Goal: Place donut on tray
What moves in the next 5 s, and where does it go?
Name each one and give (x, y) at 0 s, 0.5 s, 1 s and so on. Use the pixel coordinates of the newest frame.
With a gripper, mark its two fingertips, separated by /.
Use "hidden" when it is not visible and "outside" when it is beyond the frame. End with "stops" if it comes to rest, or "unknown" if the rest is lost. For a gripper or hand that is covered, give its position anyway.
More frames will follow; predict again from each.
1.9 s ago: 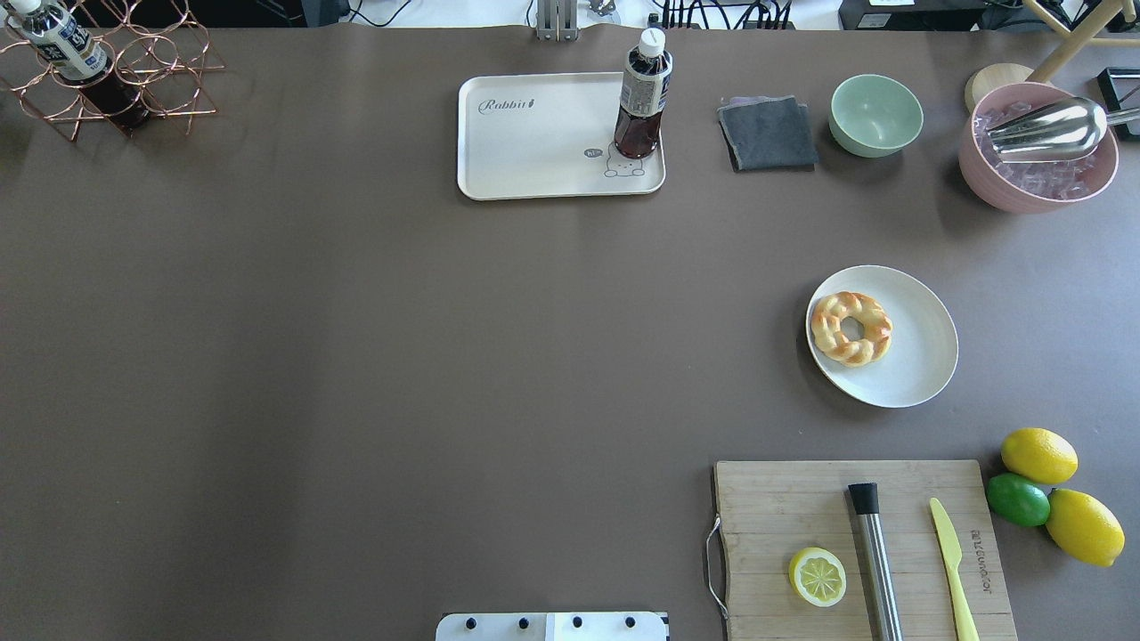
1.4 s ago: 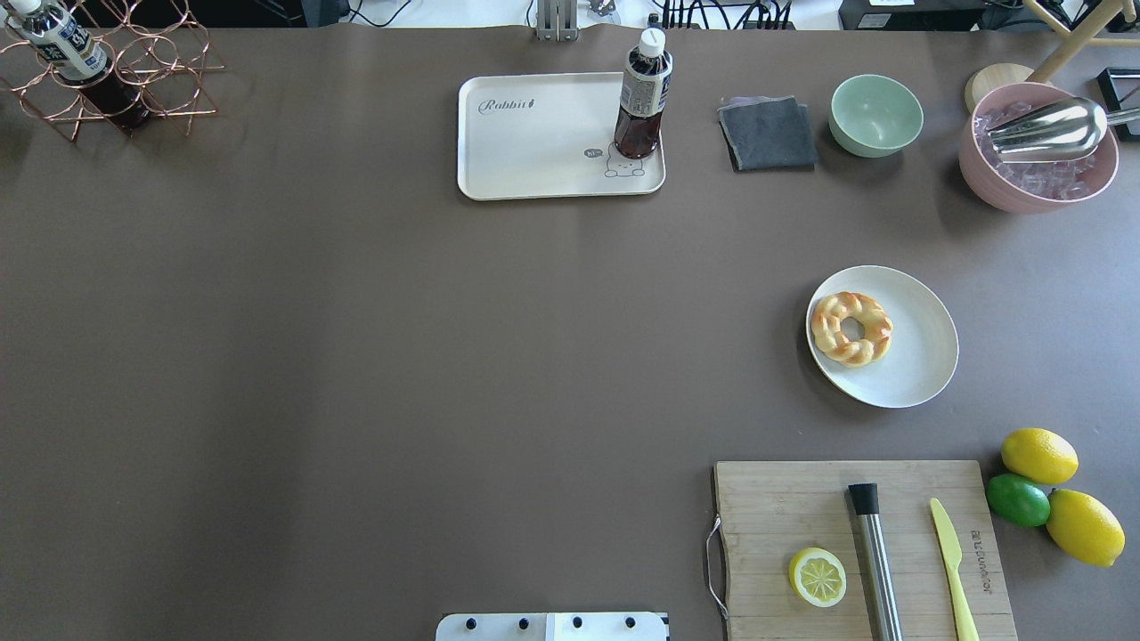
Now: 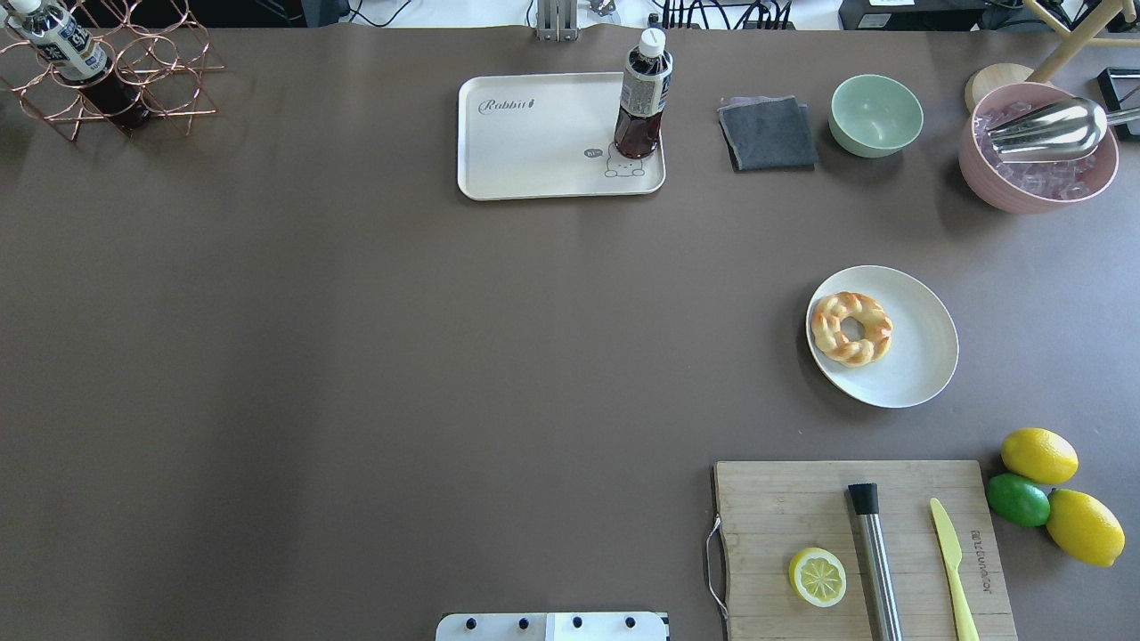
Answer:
white round plate: (882, 337) (882, 337) (882, 337) (882, 337) (882, 337) (882, 337) (882, 337) (874, 332) (836, 312) (798, 292) (697, 273)
golden twisted donut: (851, 328) (851, 328) (851, 328) (851, 328) (851, 328) (851, 328) (851, 328) (844, 324) (806, 303) (768, 283) (673, 263)
robot's left gripper: outside outside outside outside outside outside outside outside outside outside (47, 230)/(115, 227)
robot's right gripper: outside outside outside outside (1085, 324)/outside (997, 311)/(1047, 319) (935, 322)/(980, 330) (926, 329)/(954, 334) (931, 329)/(933, 329) (881, 301)/(883, 302) (775, 286)/(777, 287)

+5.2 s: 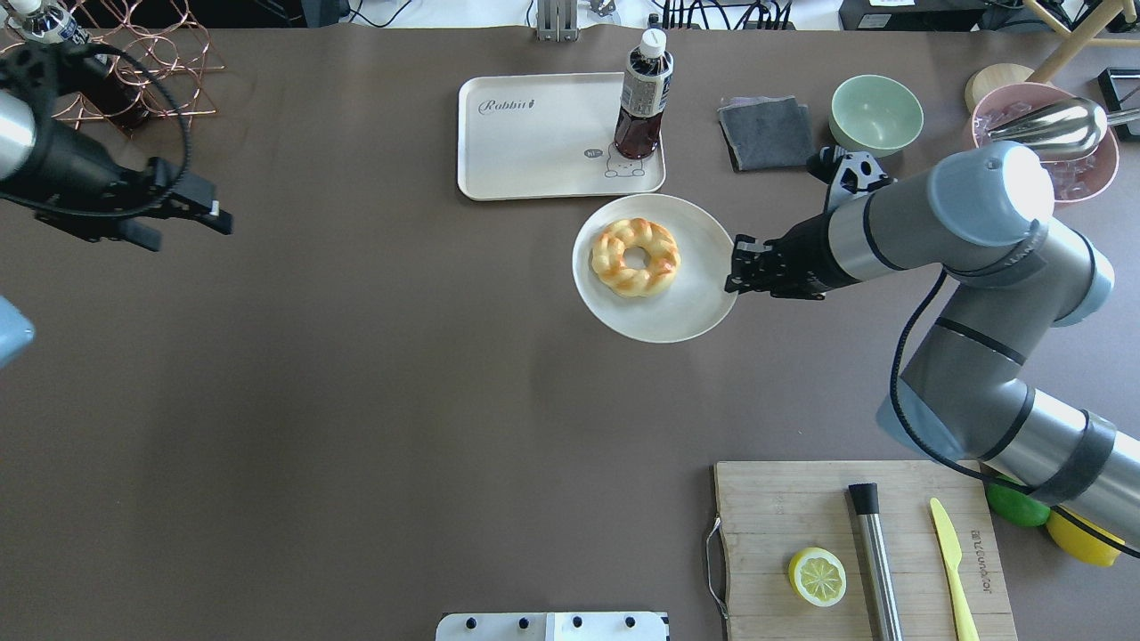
white round plate: (655, 267) (564, 275) (522, 276) (501, 278) (505, 279) (508, 280) (511, 282) (512, 283) (516, 271) (520, 206) (515, 166)
golden twisted donut: (634, 256) (549, 261) (504, 262) (486, 260) (489, 262) (492, 264) (494, 265) (497, 260) (503, 245) (506, 184) (506, 150)
robot's left gripper: (150, 240)/(218, 226) (347, 303)/(414, 267) (409, 349)/(471, 317) (417, 349)/(465, 324) (422, 346)/(458, 327) (419, 334)/(452, 316) (435, 325)/(439, 323) (439, 325)/(442, 323) (437, 314)/(440, 312) (442, 242)/(446, 240) (450, 193)/(453, 192)
robot's right gripper: (729, 285)/(732, 286) (639, 296)/(642, 297) (597, 299)/(600, 301) (583, 301)/(586, 303) (585, 303)/(588, 304) (590, 303)/(593, 304) (591, 304)/(594, 305) (575, 298)/(594, 307) (576, 275)/(647, 313) (656, 255)/(728, 291) (805, 240)/(879, 259)

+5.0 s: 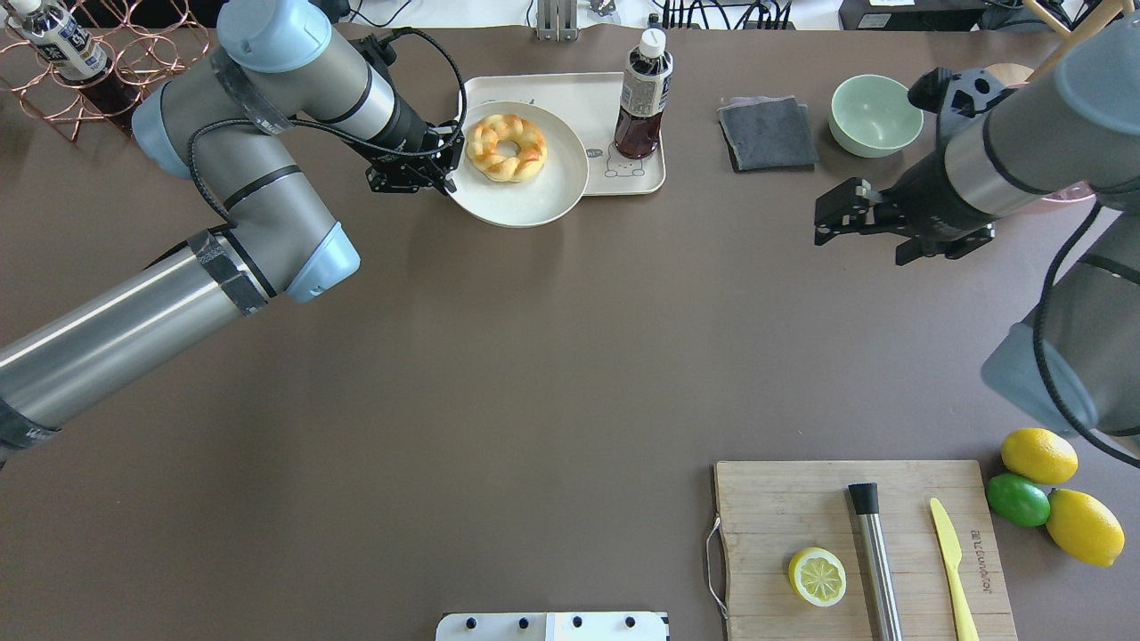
white round plate: (515, 164) (517, 147) (520, 131) (532, 132) stops
golden twisted donut: (506, 148) (508, 132) (511, 117) (524, 116) stops
robot's left gripper: (448, 191)/(451, 190) (444, 172)/(446, 170) (461, 160)/(464, 158) (477, 165)/(479, 163) (463, 160)/(493, 141) (352, 172)/(417, 154) (82, 164)/(166, 179) outside outside outside outside
robot's right gripper: (816, 239)/(890, 257) (975, 249)/(1050, 255) (1040, 257)/(1114, 259) (1051, 254)/(1127, 256) (1058, 256)/(1134, 259) (1076, 260)/outside (1131, 252)/outside outside outside outside outside

